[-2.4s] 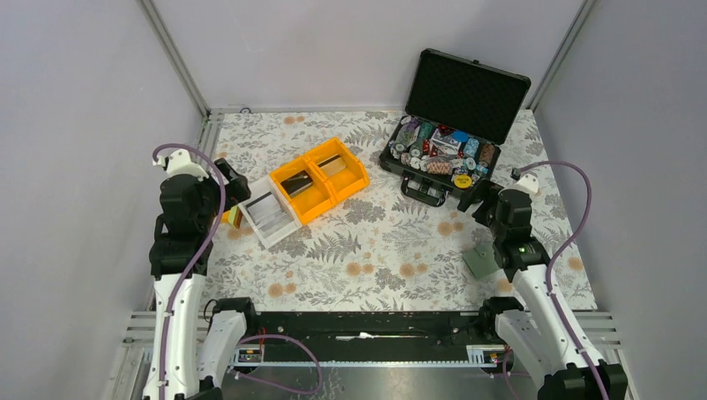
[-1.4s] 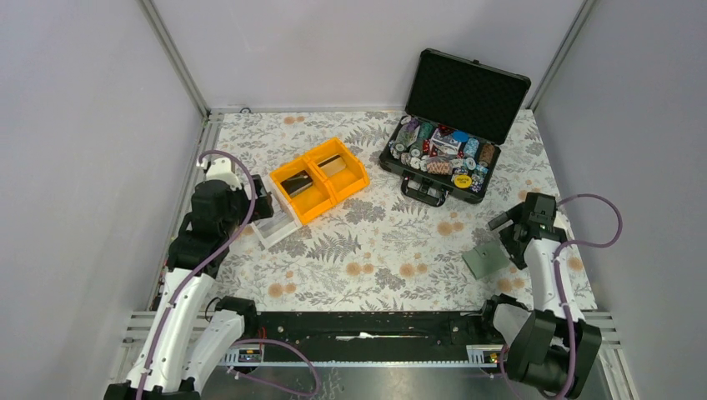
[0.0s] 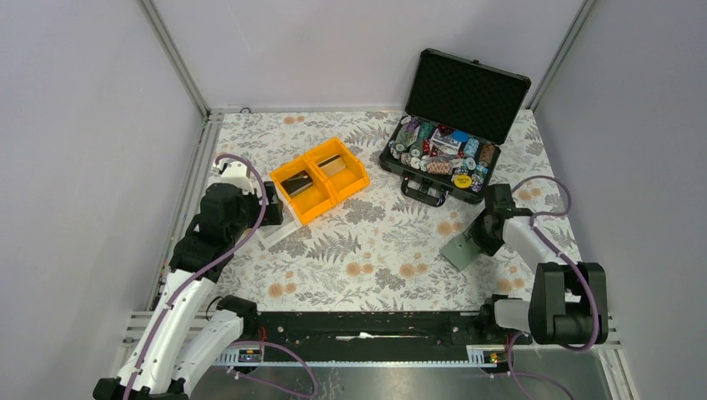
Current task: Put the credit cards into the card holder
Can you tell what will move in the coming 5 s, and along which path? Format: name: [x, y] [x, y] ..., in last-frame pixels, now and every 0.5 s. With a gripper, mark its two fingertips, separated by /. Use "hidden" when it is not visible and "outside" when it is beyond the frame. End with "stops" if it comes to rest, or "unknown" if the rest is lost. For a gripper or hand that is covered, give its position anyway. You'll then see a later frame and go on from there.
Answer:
green card holder: [463, 250] [427, 250] [402, 251] [400, 250] [399, 250] [399, 248] [398, 243] [392, 234] stops
robot's left gripper: [246, 203]/[281, 202] [270, 207]/[301, 207] [343, 239]/[364, 235] [369, 252]/[383, 247] [384, 252]/[388, 250] [385, 256]/[385, 255] [377, 253]/[389, 250] [375, 240]/[389, 236] [378, 238]/[389, 234] [380, 240]/[388, 237] [383, 240]/[386, 239]
robot's right gripper: [468, 240]/[480, 249] [405, 235]/[419, 239] [415, 234]/[433, 241] [409, 253]/[420, 260] [402, 254]/[411, 260] [399, 243]/[404, 247] [407, 245]/[407, 245] [396, 237]/[396, 237] [393, 239]/[393, 239] stops

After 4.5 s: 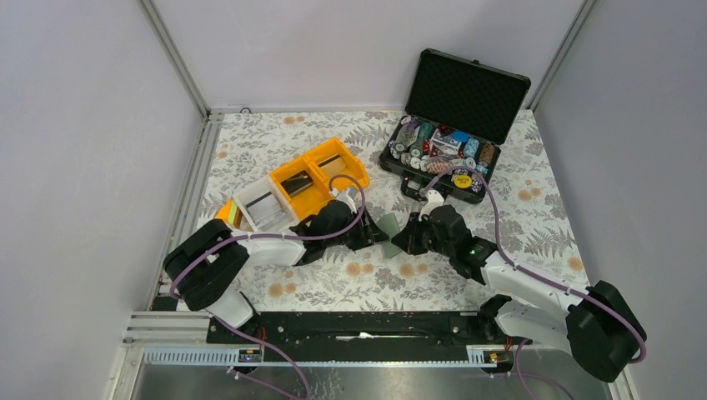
green card holder: [390, 235] [389, 239] [388, 242] [388, 245] [374, 249] [367, 252] [360, 251] [351, 253] stops
robot's left gripper: [380, 240]/[388, 238] [383, 240]/[385, 239] [382, 240]/[383, 239] [370, 241]/[371, 241] [365, 241]/[366, 241] [344, 240]/[345, 240] [318, 251]/[319, 251] [309, 260]/[309, 259] stops
robot's right gripper: [394, 239]/[394, 239] [393, 242]/[393, 242] [396, 239]/[396, 239] [394, 239]/[415, 240] [376, 241]/[399, 240] [378, 247]/[389, 246] [368, 251]/[376, 250] [361, 248]/[370, 247] [362, 250]/[370, 250] [359, 253]/[360, 253] [343, 254]/[344, 254]

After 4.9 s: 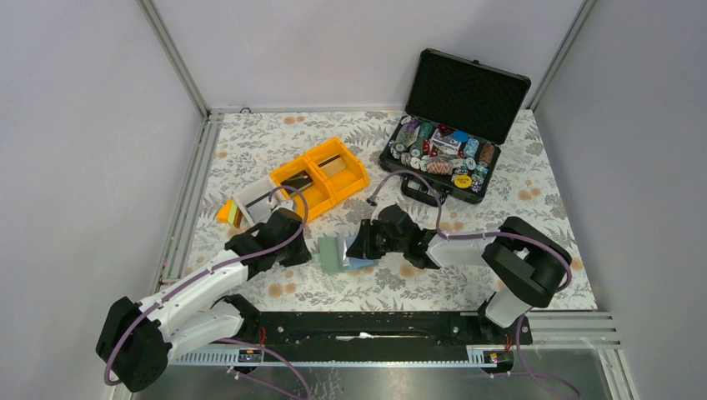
robot's left gripper: [307, 256]/[309, 255] [300, 251]/[318, 246] [303, 248]/[321, 240] [299, 242]/[317, 233] [277, 203]/[305, 195] [283, 175]/[308, 179] [295, 174]/[314, 184] [300, 184]/[314, 194] [298, 182]/[310, 191] [300, 183]/[307, 187] [304, 187]/[313, 194]
robot's right gripper: [346, 253]/[347, 253] [329, 258]/[332, 257] [323, 262]/[332, 260] [333, 246]/[346, 243] [368, 228]/[384, 227] [368, 236]/[383, 234] [371, 240]/[386, 238] [374, 242]/[389, 240] stops

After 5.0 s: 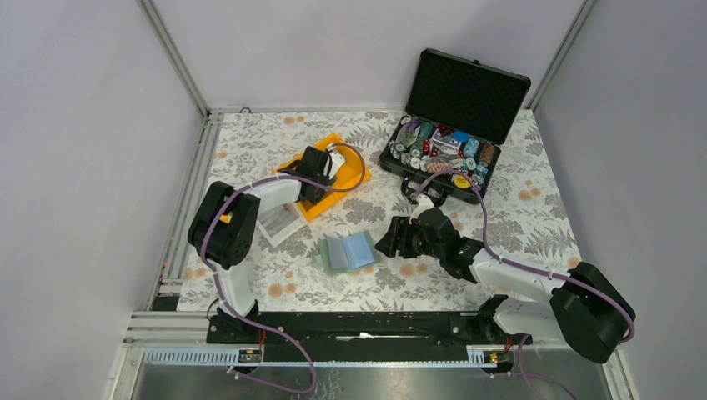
robot's left gripper: [303, 186]/[314, 194] [295, 181]/[308, 191] [295, 180]/[309, 191] [299, 182]/[308, 189] [297, 180]/[311, 191] [299, 183]/[308, 191] [303, 184]/[305, 187] stops

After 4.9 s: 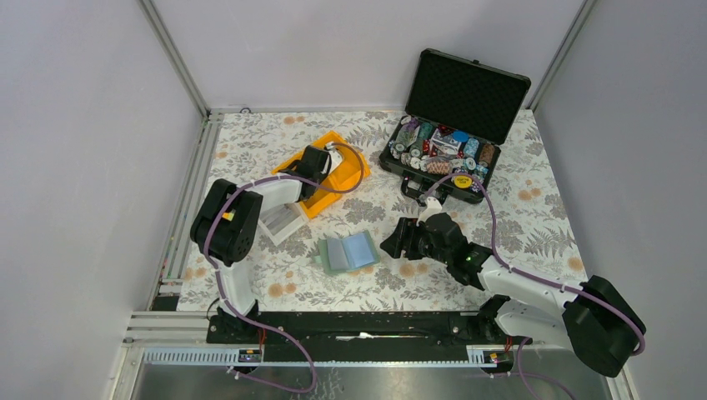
robot's left gripper: [296, 179]/[302, 184] [294, 177]/[301, 183] [292, 176]/[300, 183] [290, 174]/[299, 182] [287, 174]/[299, 183] [287, 174]/[298, 184] [286, 173]/[297, 182] [283, 164]/[294, 173] [289, 168]/[306, 178] [250, 188]/[275, 180] [246, 223]/[264, 208]
robot's right gripper: [381, 244]/[397, 244] [381, 245]/[397, 244] [381, 245]/[397, 244] [381, 245]/[397, 244] [382, 244]/[398, 244] [382, 244]/[398, 244] [382, 244]/[398, 243] [382, 244]/[398, 243] [380, 241]/[397, 240] [357, 210]/[369, 213] [328, 184]/[336, 190]

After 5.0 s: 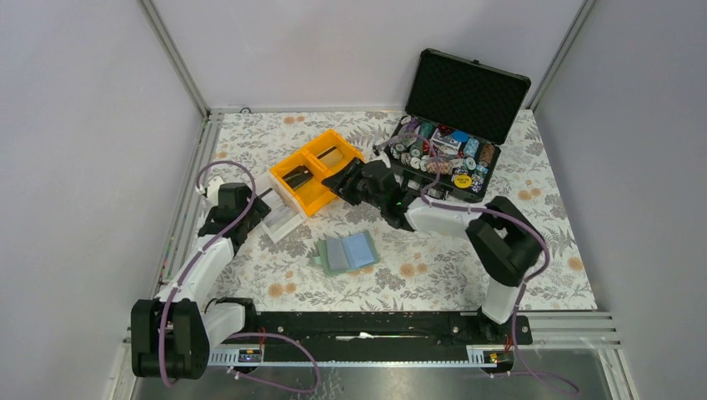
robot's left gripper: [245, 223]/[263, 207] [251, 213]/[261, 202] stops
robot's right gripper: [324, 181]/[331, 188] [309, 174]/[317, 181] [304, 176]/[312, 183] [301, 174]/[309, 181] [297, 174]/[306, 181] [297, 175]/[301, 178] [299, 172]/[299, 172] [310, 167]/[310, 167] [314, 178]/[314, 179] [305, 181]/[310, 185] [303, 181]/[309, 186]

